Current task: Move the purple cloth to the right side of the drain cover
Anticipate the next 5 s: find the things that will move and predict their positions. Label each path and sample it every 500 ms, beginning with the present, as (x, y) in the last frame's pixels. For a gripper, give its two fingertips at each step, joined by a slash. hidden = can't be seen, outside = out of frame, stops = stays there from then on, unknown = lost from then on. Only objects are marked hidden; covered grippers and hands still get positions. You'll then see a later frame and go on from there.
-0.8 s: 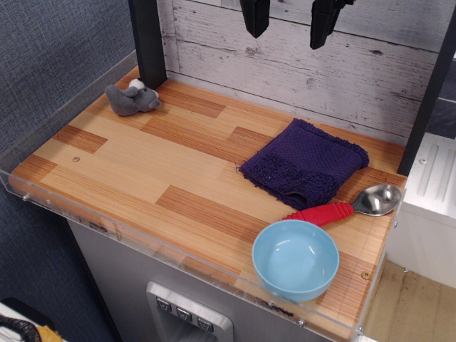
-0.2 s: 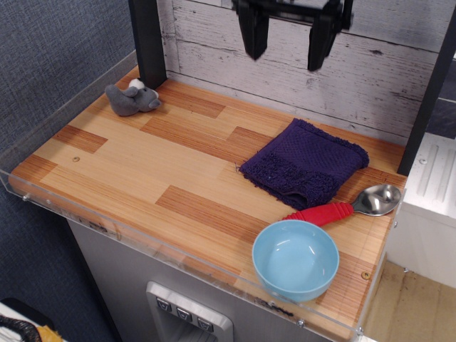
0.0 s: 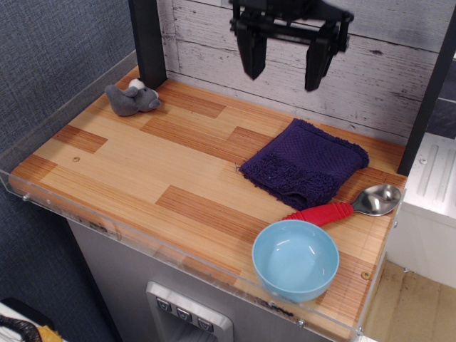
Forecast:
purple cloth: (304, 163) (304, 163) (304, 163) (304, 164) (297, 166) (277, 167) (245, 152) (215, 136) (194, 130) (185, 128) (182, 131)
black robot gripper: (254, 80)/(310, 91) (252, 114)/(307, 127) (266, 137)/(318, 150) (271, 158)/(318, 171) (264, 165)/(310, 177) (244, 166)/(290, 175) (214, 153)/(259, 159) (185, 139)/(229, 143) (164, 134)/(207, 136) (155, 128)/(198, 131) (147, 110)/(193, 115)

